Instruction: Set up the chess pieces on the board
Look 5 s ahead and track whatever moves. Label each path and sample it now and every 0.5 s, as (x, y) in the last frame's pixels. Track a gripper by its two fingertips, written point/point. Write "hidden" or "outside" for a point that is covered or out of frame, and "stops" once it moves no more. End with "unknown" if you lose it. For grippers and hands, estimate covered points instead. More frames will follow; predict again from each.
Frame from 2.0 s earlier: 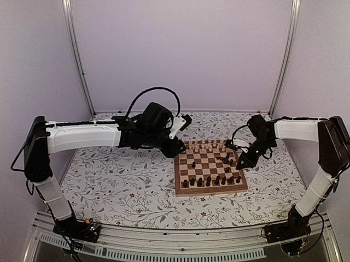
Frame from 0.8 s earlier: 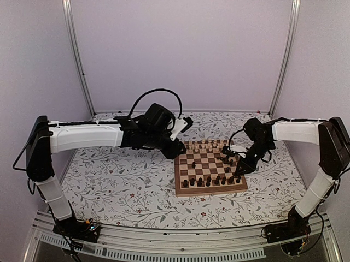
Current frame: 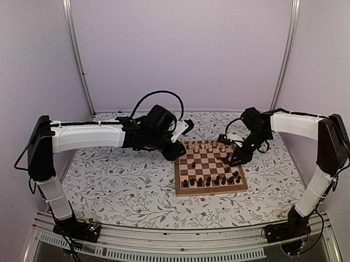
robot's right gripper: (230, 166)/(232, 162) (227, 170)/(228, 167) (227, 169)/(227, 168) (228, 171)/(229, 169) (229, 172)/(230, 171) (228, 174)/(229, 172) (226, 166)/(227, 162) (230, 159)/(233, 154) (230, 161)/(232, 158) (231, 161)/(232, 160) (230, 157)/(231, 156)

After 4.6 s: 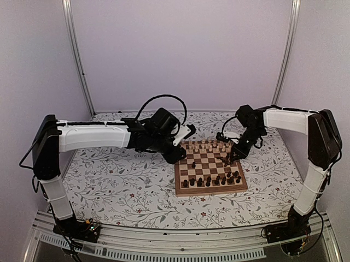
dark chess pawn: (231, 162) (230, 159) (228, 160) (220, 169) (221, 175) stops
dark chess pawn: (194, 164) (194, 164) (194, 164) (194, 164) (194, 164) (194, 164) (194, 164) (194, 164) (194, 164) (211, 167) (212, 176)
robot's left gripper: (178, 149)/(185, 157) (178, 150)/(185, 158) (178, 150)/(185, 158) (178, 150)/(185, 158) (178, 150)/(185, 158) (178, 150)/(185, 158) (185, 156)/(192, 164) (191, 159)/(197, 165) (193, 163)/(194, 164) (210, 165)/(211, 167) (212, 175)/(213, 177)
robot's right gripper: (231, 160)/(232, 159) (230, 156)/(231, 155) (226, 159)/(227, 157) (220, 170)/(221, 168) (220, 175)/(221, 172) (220, 174)/(222, 169) (235, 159)/(238, 152) (240, 155)/(244, 148) (240, 155)/(243, 148) stops

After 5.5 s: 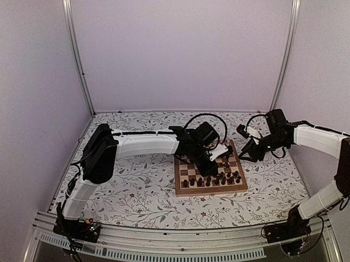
dark chess pawn: (227, 157) (227, 157) (227, 157) (227, 157) (227, 157) (227, 157) (227, 157) (218, 161) (211, 169) (208, 176) (207, 176)
robot's left gripper: (215, 173)/(216, 174) (213, 172)/(216, 176) (210, 167)/(214, 173) (198, 140)/(203, 147) (190, 144)/(196, 150) (189, 143)/(195, 149) (189, 143)/(195, 149) (188, 142)/(194, 148) (181, 136)/(187, 142) stops
robot's right gripper: (239, 157)/(243, 151) (239, 158)/(242, 151) (238, 150)/(241, 144) (230, 154)/(233, 149) (228, 156)/(231, 152) (227, 155)/(229, 152) (227, 155)/(228, 154) (224, 153)/(225, 151) (209, 170)/(210, 168) (207, 176)/(208, 174) (206, 176)/(207, 173)

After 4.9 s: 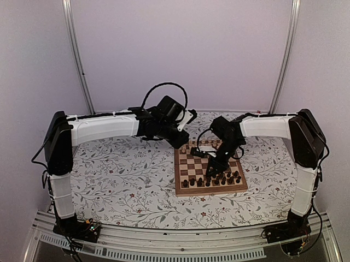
dark chess pawn: hidden hidden (220, 157) (220, 157) (219, 156) (217, 152) (215, 148) (213, 149) stops
robot's left gripper: (180, 135)/(187, 141) (180, 135)/(187, 141) (181, 136)/(188, 142) (181, 138)/(188, 144) (181, 139)/(188, 144) (182, 140)/(188, 145) (190, 138)/(197, 143) (202, 134)/(208, 133) (205, 143)/(209, 141) (208, 146)/(211, 145) (211, 147)/(212, 146)
robot's right gripper: (207, 177)/(207, 174) (207, 172)/(208, 168) (220, 155)/(222, 151) (220, 156)/(223, 151) (220, 160)/(222, 155) (220, 160)/(222, 157) (217, 152)/(218, 150) (214, 150)/(215, 148) stops

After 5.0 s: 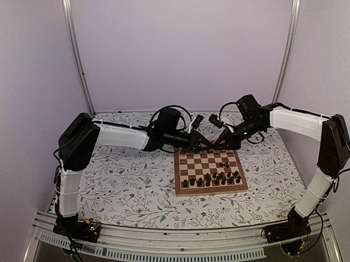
dark chess pawn: (212, 147) (213, 147) (203, 164) (199, 173) (199, 176) stops
robot's left gripper: (211, 147)/(212, 146) (210, 147)/(211, 147) (192, 162)/(193, 163) (197, 171)/(198, 172) (196, 175)/(197, 176) (197, 176)/(199, 177) (196, 174)/(199, 178) (195, 147)/(199, 153) (185, 146)/(190, 151) stops
robot's right gripper: (214, 148)/(214, 147) (216, 149)/(217, 144) (228, 140)/(230, 133) (228, 141)/(230, 134) (227, 146)/(231, 133) (227, 146)/(231, 134) (227, 145)/(232, 132) (236, 127)/(243, 119) (231, 164)/(234, 159) (227, 168)/(231, 163) (227, 166)/(229, 163)

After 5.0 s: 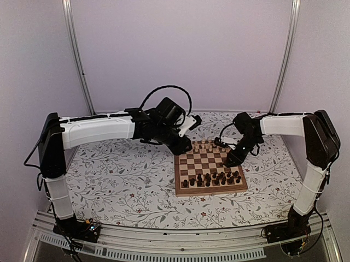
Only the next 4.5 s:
dark chess pawn: (227, 165) (227, 165) (225, 160) (223, 155) (220, 153) (218, 153) (217, 153) (217, 152) (192, 151) (185, 169)
dark chess pawn: (224, 164) (224, 164) (221, 168) (219, 171) stops
robot's left gripper: (185, 143)/(190, 149) (183, 142)/(188, 147) (186, 139)/(192, 143) (197, 138)/(202, 140) (206, 144)/(211, 145) (212, 147)/(216, 147) (215, 149)/(217, 149) (215, 150)/(216, 150) (189, 147)/(190, 148) (187, 167)/(188, 168)
robot's right gripper: (227, 166)/(229, 163) (227, 166)/(229, 164) (227, 166)/(228, 164) (224, 156)/(225, 153) (220, 153)/(220, 151) (219, 154)/(219, 152) (218, 155)/(218, 152) (218, 158)/(219, 150) (229, 150)/(232, 140) (229, 152)/(233, 143)

